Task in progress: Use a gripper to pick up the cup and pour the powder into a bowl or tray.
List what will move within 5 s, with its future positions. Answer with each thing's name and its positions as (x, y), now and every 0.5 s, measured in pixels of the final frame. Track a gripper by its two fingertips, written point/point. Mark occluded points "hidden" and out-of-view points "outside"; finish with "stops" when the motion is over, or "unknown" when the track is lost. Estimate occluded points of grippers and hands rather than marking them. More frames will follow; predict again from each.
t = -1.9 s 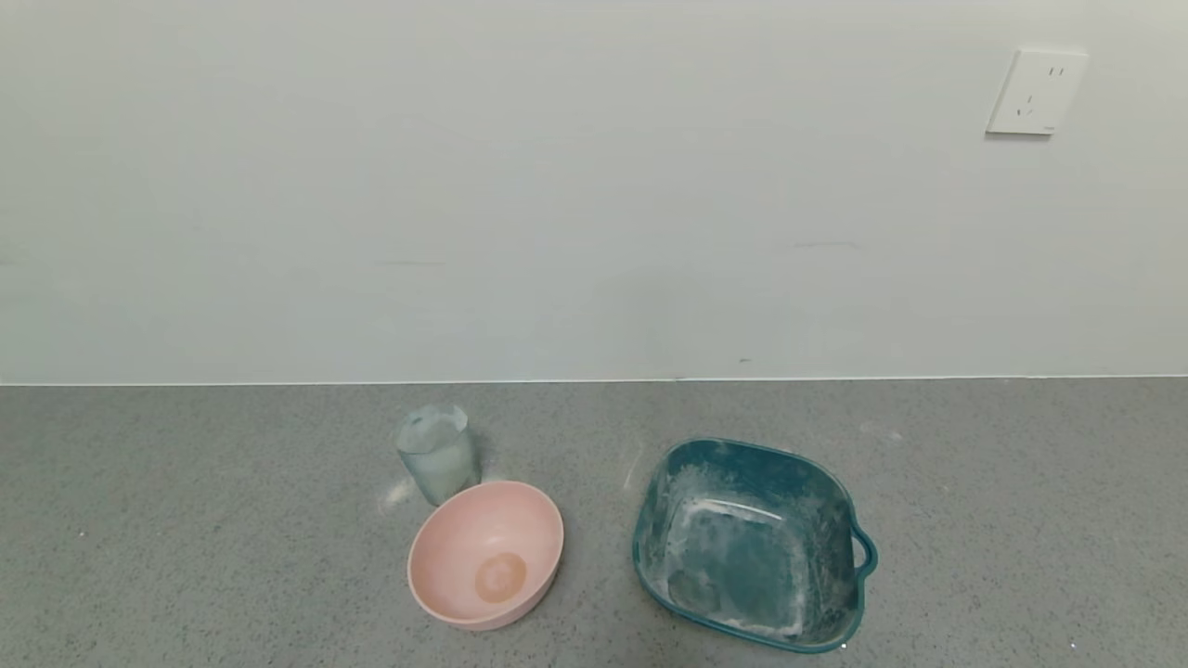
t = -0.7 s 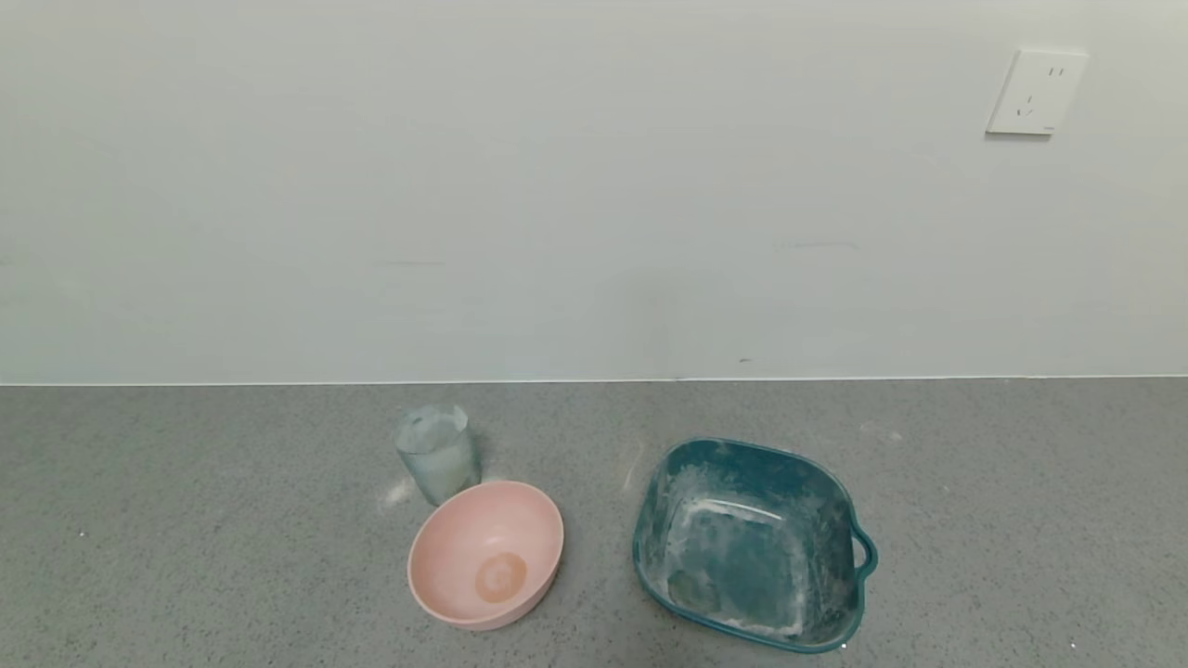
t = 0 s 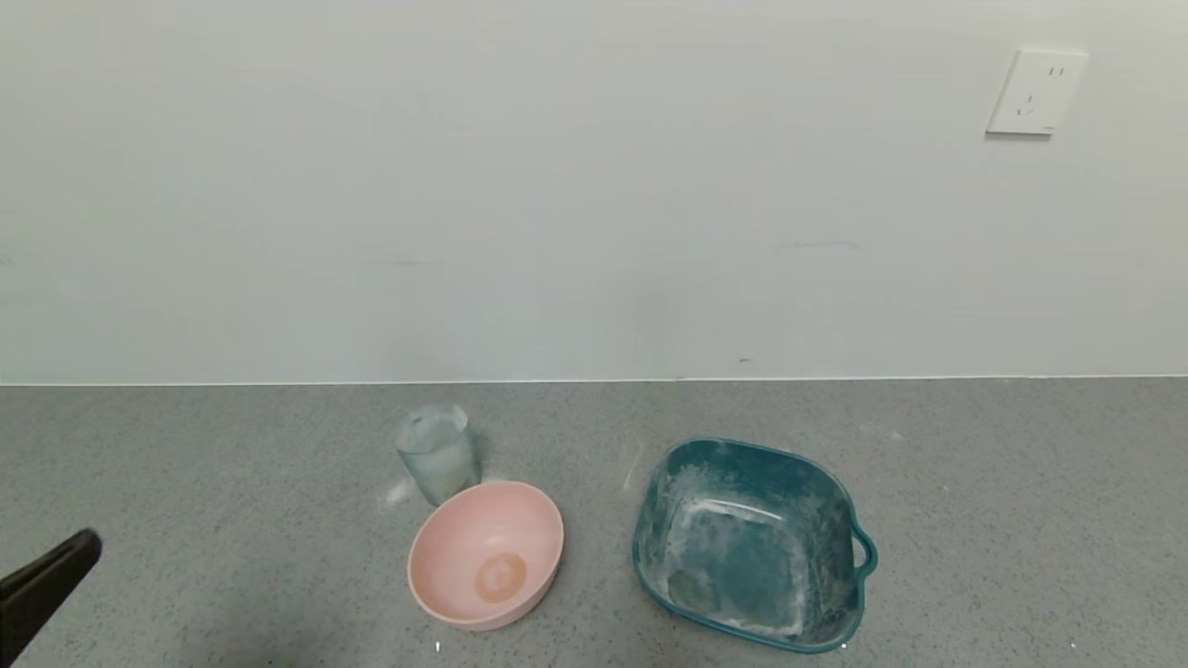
robot's left gripper: outside/(72, 542) (122, 426)/(244, 434) (201, 483)/(301, 501) (259, 491)/(344, 515) (315, 502)/(389, 529) (345, 482)/(414, 509) (370, 464)/(436, 490) (384, 458)/(449, 484) (394, 449)/(458, 472) (402, 445)/(465, 467) (407, 441)/(469, 462)

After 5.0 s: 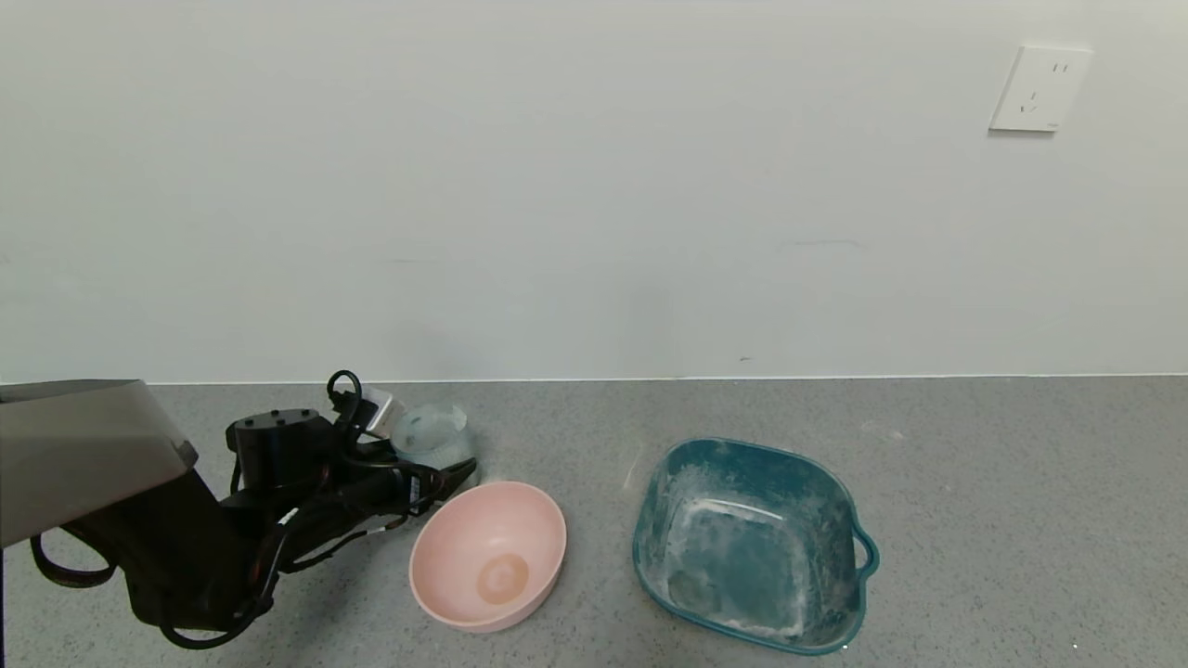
translucent blue cup: (438, 455) (438, 455) (438, 455) (438, 455) (436, 453) (436, 452) (428, 438) (405, 413) (389, 405) (386, 394) (404, 399)
robot's left gripper: (407, 441)/(469, 462) (412, 443)/(473, 463) (414, 442)/(475, 461) (416, 442)/(477, 460) (424, 444)/(470, 458) (423, 444)/(469, 458) (413, 431)/(461, 443) (390, 406)/(441, 418) (365, 393)/(421, 414) (361, 380)/(419, 412) (375, 383)/(433, 425)

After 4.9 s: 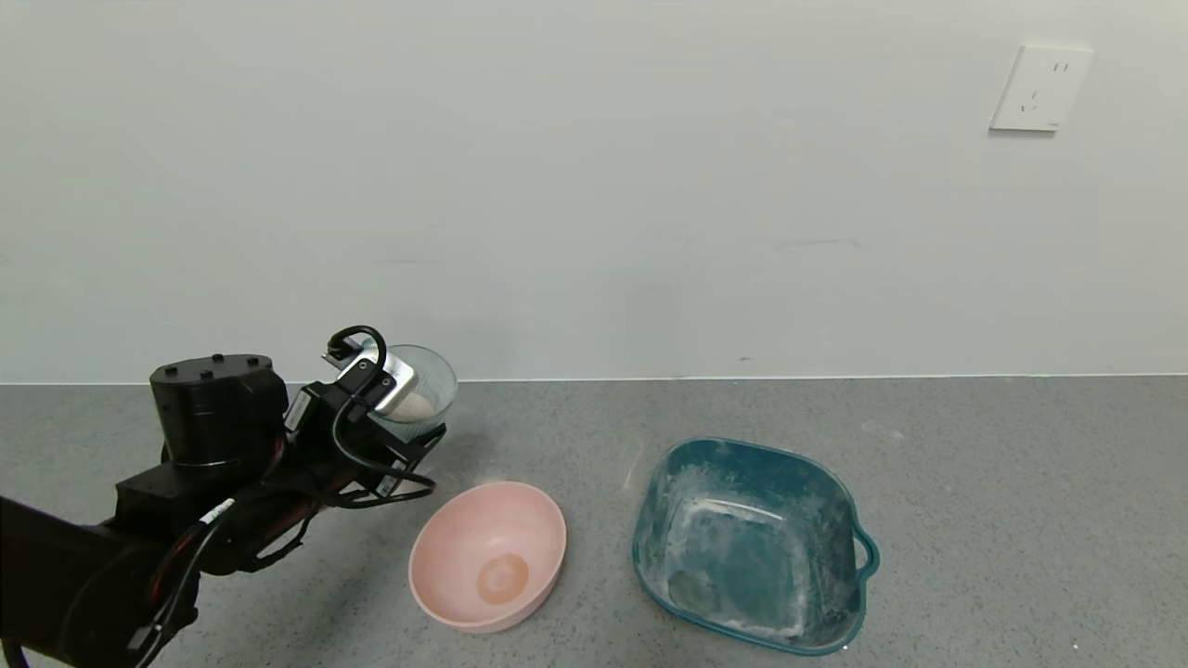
translucent blue cup: (403, 397) (414, 413) (426, 430) (430, 444) (429, 456) (429, 461) (431, 465) (432, 471) (431, 477) (423, 476) (418, 481)
robot's left gripper: (374, 383)/(431, 424) (391, 402)/(444, 452) (400, 404)/(444, 463) (405, 411)/(433, 477) (400, 415)/(416, 482) (402, 419)/(413, 487) (404, 417)/(410, 485) (422, 422)/(420, 491) (423, 429)/(413, 498) (419, 430)/(402, 498) (415, 434)/(393, 503)

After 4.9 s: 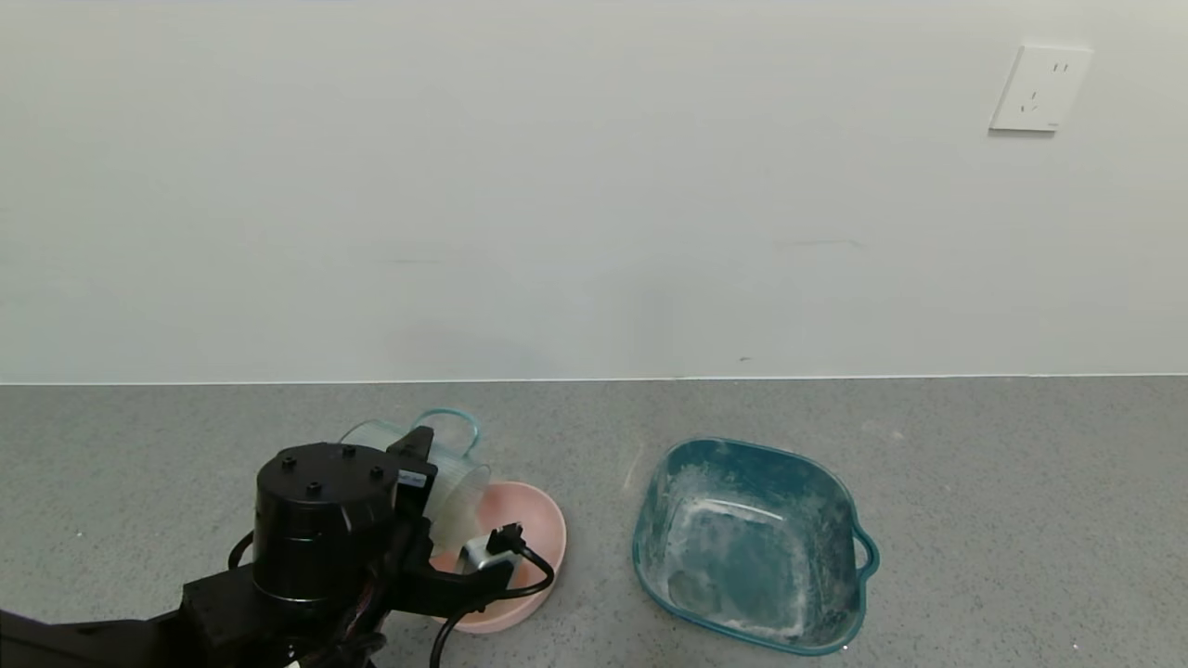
translucent blue cup: (418, 481) (418, 482) (417, 481) (416, 479) (416, 481) (416, 482) (419, 481) (425, 481) (433, 481) (440, 481) (438, 456)
robot's left gripper: (414, 434)/(393, 503) (418, 434)/(395, 503) (416, 433)/(391, 502) (417, 432)/(389, 499) (418, 434)/(389, 501) (418, 437)/(389, 504) (419, 435)/(392, 502) (430, 431)/(416, 500) (440, 437)/(439, 508) (428, 430)/(447, 503) (406, 406)/(446, 475)

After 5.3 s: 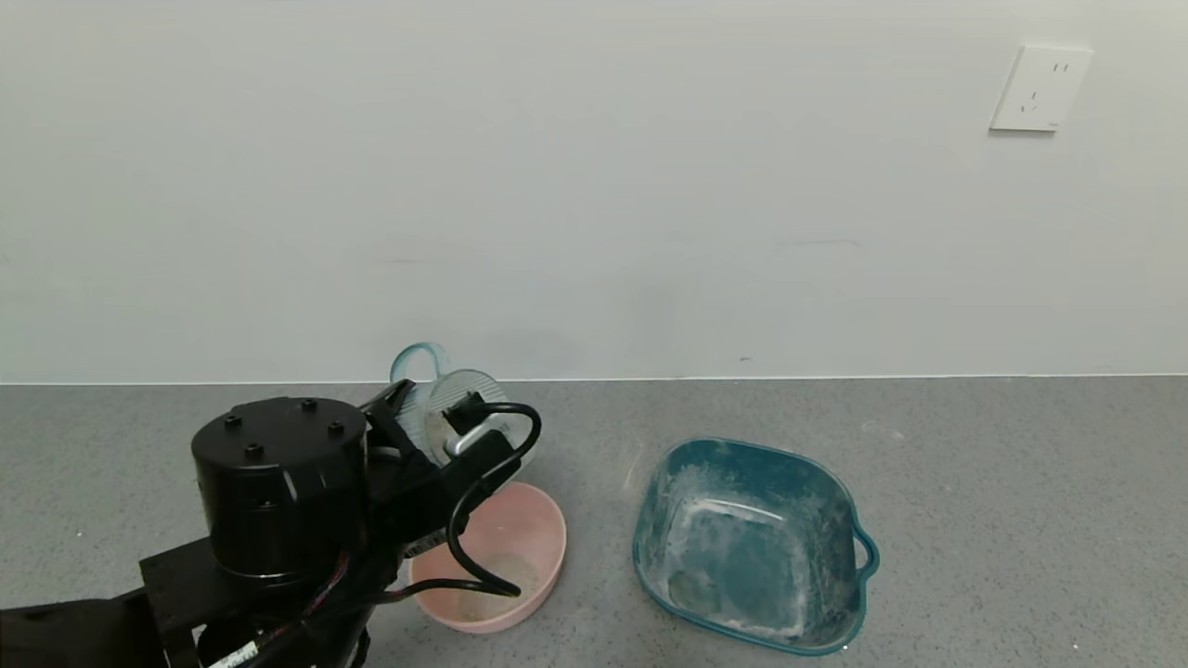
translucent blue cup: (436, 429) (434, 418) (411, 408) (386, 397) (371, 389) (387, 388) (401, 405) (413, 422) stops
robot's left gripper: (402, 392)/(454, 455) (396, 397)/(456, 448) (396, 388)/(462, 420) (349, 387)/(412, 401) (355, 387)/(412, 394) (372, 387)/(425, 391) (386, 404)/(436, 407) (396, 421)/(445, 424) (397, 426)/(447, 429) (389, 425)/(449, 428) (366, 407)/(434, 411)

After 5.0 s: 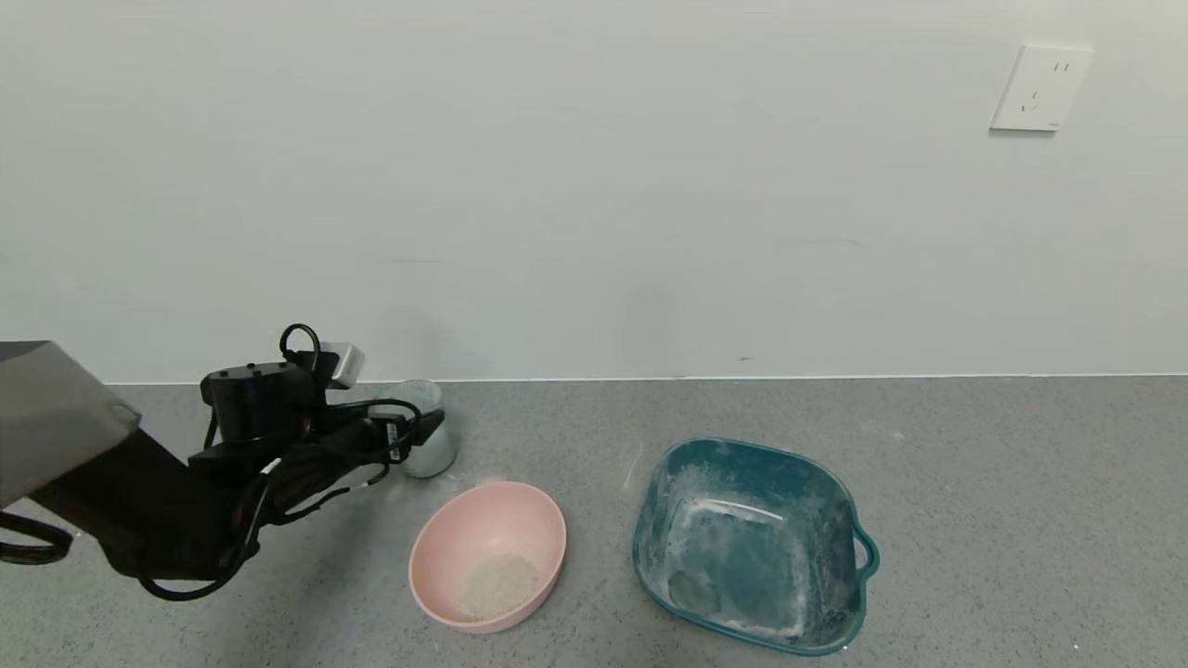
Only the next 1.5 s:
robot's left gripper: (366, 407)/(434, 411) (277, 349)/(368, 351) (82, 343)/(218, 346) outside

